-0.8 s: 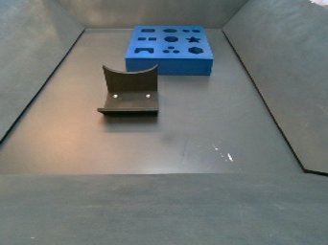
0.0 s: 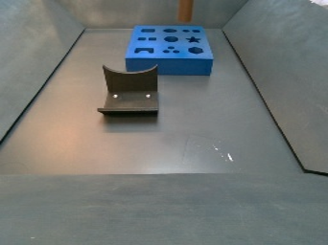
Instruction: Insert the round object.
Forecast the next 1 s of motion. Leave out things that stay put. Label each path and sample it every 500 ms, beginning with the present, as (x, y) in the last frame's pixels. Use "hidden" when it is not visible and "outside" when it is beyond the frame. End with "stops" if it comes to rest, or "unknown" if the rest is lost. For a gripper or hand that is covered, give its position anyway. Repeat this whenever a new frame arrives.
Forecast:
brown cylindrical peg: (186, 2) (177, 16) (175, 21)

